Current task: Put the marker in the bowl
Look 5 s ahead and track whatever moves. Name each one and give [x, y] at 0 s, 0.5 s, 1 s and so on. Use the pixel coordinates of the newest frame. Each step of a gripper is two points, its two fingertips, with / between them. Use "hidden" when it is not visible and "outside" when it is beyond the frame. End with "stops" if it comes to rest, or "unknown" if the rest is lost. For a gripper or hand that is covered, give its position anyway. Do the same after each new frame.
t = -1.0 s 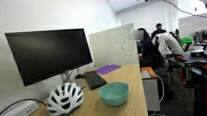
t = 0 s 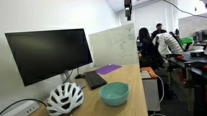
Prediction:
blue and white marker: [120, 85] [120, 85] [120, 85] [120, 85] [120, 85] [120, 85] [119, 85] [115, 82] [111, 79] [110, 81] [113, 89]
gripper: [129, 19]/[128, 15] [124, 47]/[122, 50] [122, 58]/[120, 62] [123, 61]/[121, 66] [121, 72]/[120, 77] [117, 80]/[116, 85] [116, 85]/[116, 86] [112, 81]/[112, 83] [107, 76]/[108, 77] [103, 82]/[105, 83] [108, 87]/[110, 88]

